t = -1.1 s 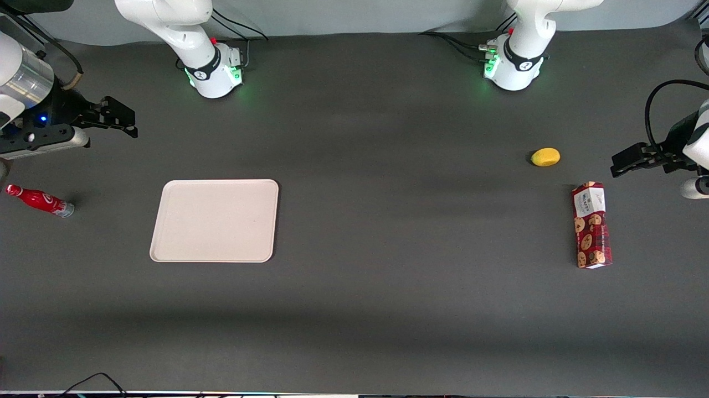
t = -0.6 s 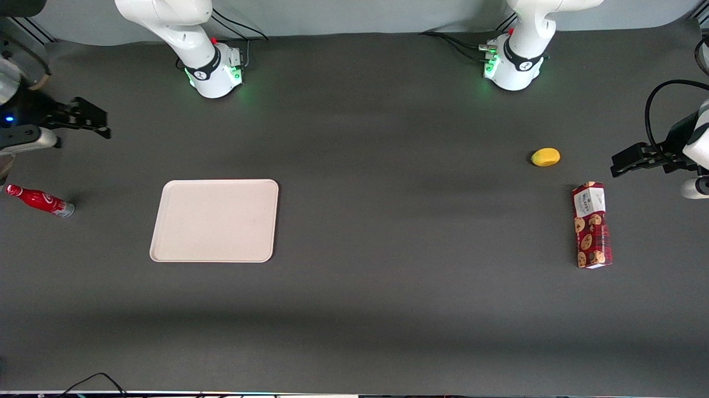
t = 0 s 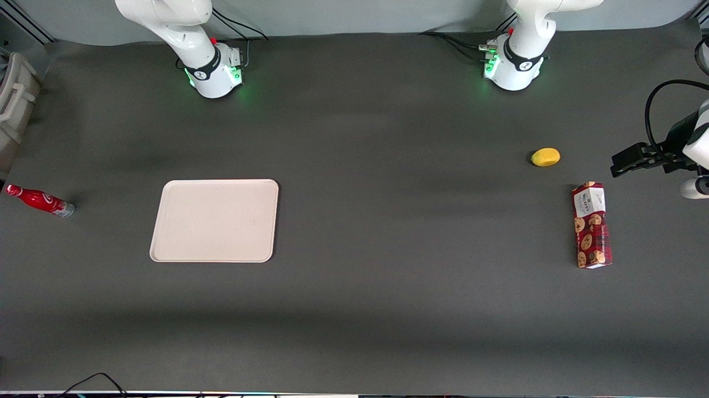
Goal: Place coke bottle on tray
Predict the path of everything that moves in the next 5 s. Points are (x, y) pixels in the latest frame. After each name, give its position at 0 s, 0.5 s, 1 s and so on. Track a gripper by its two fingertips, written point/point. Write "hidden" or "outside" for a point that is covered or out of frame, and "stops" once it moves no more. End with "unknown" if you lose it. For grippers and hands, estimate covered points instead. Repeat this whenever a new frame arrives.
red coke bottle: (43, 201) (43, 201) (43, 201) (43, 201) (43, 201) (43, 201) (42, 202) (43, 206) (38, 195) (32, 179) (89, 188)
left gripper: outside outside (25, 182)/(2, 188) (25, 182)/(2, 189) (26, 182)/(1, 190) (26, 185)/(4, 196) (19, 187)/(9, 202) (18, 191)/(12, 204) outside outside outside

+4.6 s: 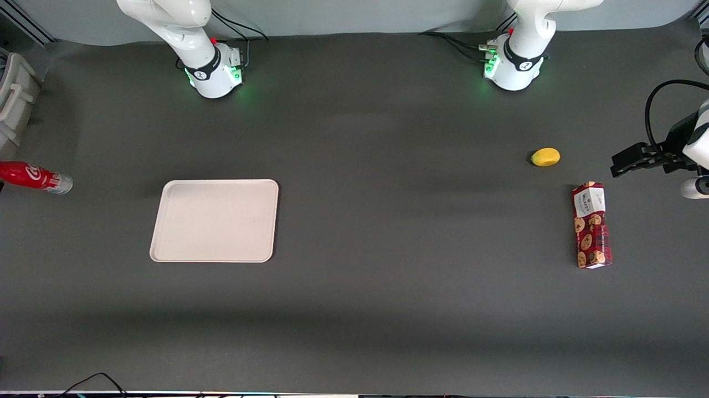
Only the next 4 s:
red coke bottle: (31, 176) (105, 191) (159, 207) (167, 215) stops
left gripper: outside outside (148, 202)/(141, 209) (157, 209)/(150, 217) (156, 211)/(150, 220) (163, 207)/(151, 216) (141, 187)/(134, 186) (124, 164)/(122, 157) (126, 158)/(125, 150)

